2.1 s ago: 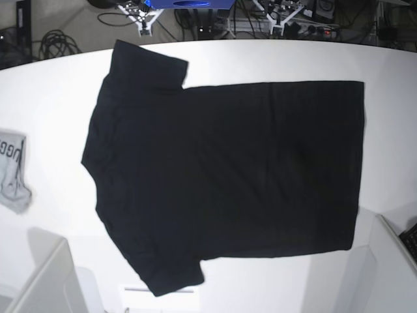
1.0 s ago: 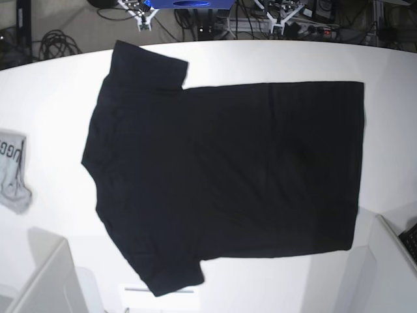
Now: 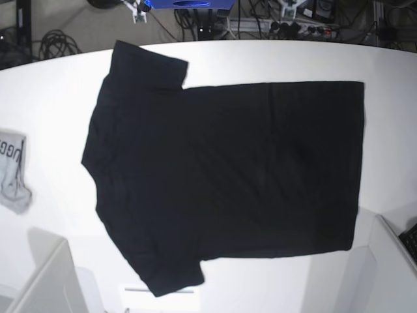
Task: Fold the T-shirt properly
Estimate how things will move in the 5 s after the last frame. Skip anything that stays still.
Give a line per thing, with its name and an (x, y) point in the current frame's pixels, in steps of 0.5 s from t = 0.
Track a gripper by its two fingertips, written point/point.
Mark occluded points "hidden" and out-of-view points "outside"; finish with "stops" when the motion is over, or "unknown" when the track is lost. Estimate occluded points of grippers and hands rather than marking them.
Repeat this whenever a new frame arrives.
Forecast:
robot's left gripper: (286, 5)/(286, 5) (317, 11)/(317, 11) (346, 36)/(346, 36) (349, 57)/(348, 57) (359, 58)/(351, 58) (379, 65)/(359, 70) (382, 80)/(367, 87) (374, 83)/(361, 93) (362, 95)/(348, 104) (351, 96)/(350, 97) (350, 81)/(349, 82)
robot's right gripper: (145, 4)/(145, 4) (108, 8)/(107, 8) (68, 51)/(68, 51) (94, 81)/(93, 81) (104, 89)/(91, 77) (122, 84)/(109, 74) (125, 75)/(122, 73) (125, 75)/(125, 75) (125, 75)/(125, 75) (125, 75)/(124, 75) (124, 69)/(124, 68)

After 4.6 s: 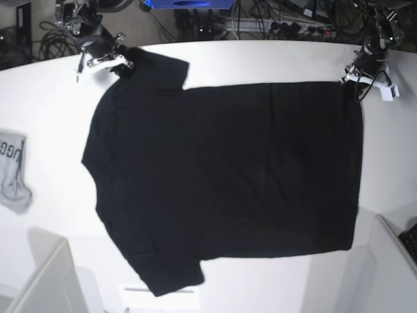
black T-shirt: (220, 170) (222, 164) (220, 161) (218, 158) (216, 156) (216, 162) (216, 170) (217, 175) (217, 179) stops
robot's left gripper: (351, 95)/(350, 95) (350, 81)/(350, 81) (351, 82)/(351, 82) (350, 82)/(350, 82) (345, 103)/(344, 104) (345, 117)/(345, 117) (347, 122)/(347, 122) (353, 125)/(353, 126) (352, 130)/(351, 131) (351, 139)/(351, 139) (351, 138)/(350, 138)
robot's right gripper: (125, 75)/(124, 74) (124, 67)/(124, 66) (108, 54)/(107, 53) (107, 85)/(107, 84) (112, 116)/(112, 116) (114, 134)/(113, 134) (114, 149)/(114, 149) (116, 160)/(116, 160) (113, 172)/(112, 171) (120, 180)/(120, 180) (119, 177)/(119, 176)

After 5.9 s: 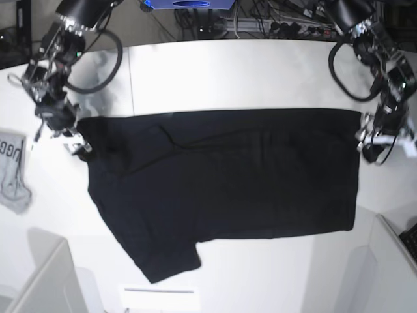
black T-shirt: (217, 181) (217, 181) (217, 181) (217, 181) (217, 181) (217, 181) (217, 181) (217, 181) (221, 175) (223, 151) (219, 133)
robot's left gripper: (384, 144)/(368, 158) (370, 99)/(354, 109) (356, 118)/(340, 129) (372, 102)/(360, 117) (362, 122)/(349, 135) (362, 118)/(349, 131) (359, 122)/(348, 136) (351, 125)/(350, 126) (367, 124)/(366, 124) (367, 86)/(366, 87) (366, 76)/(365, 76)
robot's right gripper: (83, 162)/(73, 148) (86, 120)/(79, 104) (89, 128)/(82, 112) (89, 121)/(82, 106) (96, 129)/(89, 114) (96, 133)/(90, 118) (97, 135)/(91, 120) (89, 129)/(88, 128) (80, 137)/(79, 136) (80, 103)/(80, 103) (78, 81)/(77, 80)

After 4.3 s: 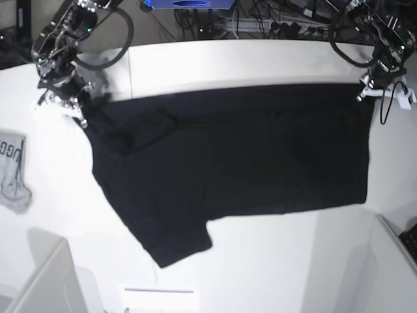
black T-shirt: (225, 160) (220, 138) (218, 127) (218, 122) stops
robot's left gripper: (368, 100)/(367, 101) (367, 83)/(366, 83) (365, 72)/(364, 72) (365, 67)/(364, 68) (405, 62)/(390, 78) outside outside/(404, 179) outside/(394, 201) (404, 189)/(380, 194) (401, 188)/(378, 193) (389, 186)/(366, 191)
robot's right gripper: (81, 119)/(81, 118) (82, 89)/(81, 88) (78, 75)/(78, 74) (79, 70)/(79, 70) (57, 79)/(54, 66) (64, 149)/(58, 138) (84, 197)/(74, 188) (116, 216)/(100, 210) (127, 220)/(106, 215) (140, 213)/(119, 209) (130, 209)/(130, 209)

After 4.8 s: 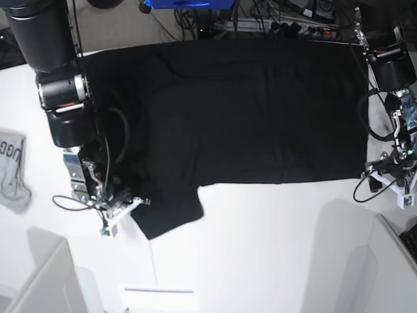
black T-shirt: (218, 122) (218, 122) (218, 122) (218, 123) (218, 122) (218, 121) (219, 119) (221, 113) (222, 106) (222, 97) (222, 92)
robot's left gripper: (395, 186)/(372, 191) (373, 181)/(350, 185) (366, 179)/(344, 184) (351, 184)/(350, 184) (355, 187)/(354, 187) (353, 183)/(352, 183) (358, 176)/(357, 176) (363, 167)/(362, 167) (360, 152)/(359, 152) (362, 136)/(361, 135) (361, 126)/(360, 126)
robot's right gripper: (132, 210)/(128, 209) (131, 209)/(130, 209) (131, 208)/(131, 208) (129, 208)/(128, 208) (130, 212)/(129, 212) (135, 208)/(134, 208) (120, 203)/(120, 203) (105, 188)/(105, 188) (102, 175)/(102, 175) (98, 153)/(98, 153) (98, 133)/(98, 133)

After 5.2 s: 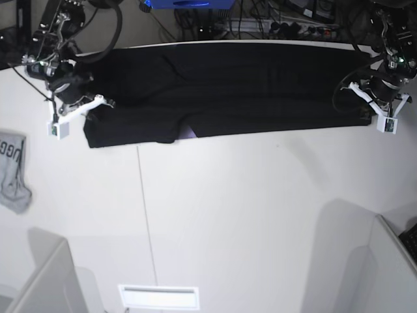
black T-shirt: (222, 91) (222, 91) (222, 91) (222, 91) (223, 106) (223, 121) (223, 121) (223, 121) (223, 121) (223, 121) (234, 120)
robot's left gripper: (360, 118)/(359, 118) (360, 109)/(359, 108) (367, 104)/(347, 99) (351, 104)/(351, 104) (345, 106)/(345, 106) (345, 135)/(345, 135) (371, 152)/(371, 152) (387, 112)/(365, 117) (371, 123)/(347, 130) (362, 126)/(353, 130) (368, 125)/(366, 126)
robot's right gripper: (96, 123)/(96, 123) (98, 114)/(97, 114) (105, 107)/(90, 101) (107, 117)/(107, 117) (103, 117)/(103, 117) (104, 138)/(104, 138) (98, 152)/(98, 152) (101, 143)/(101, 143) (103, 137)/(103, 137) (103, 134)/(103, 134) (108, 128)/(108, 128)

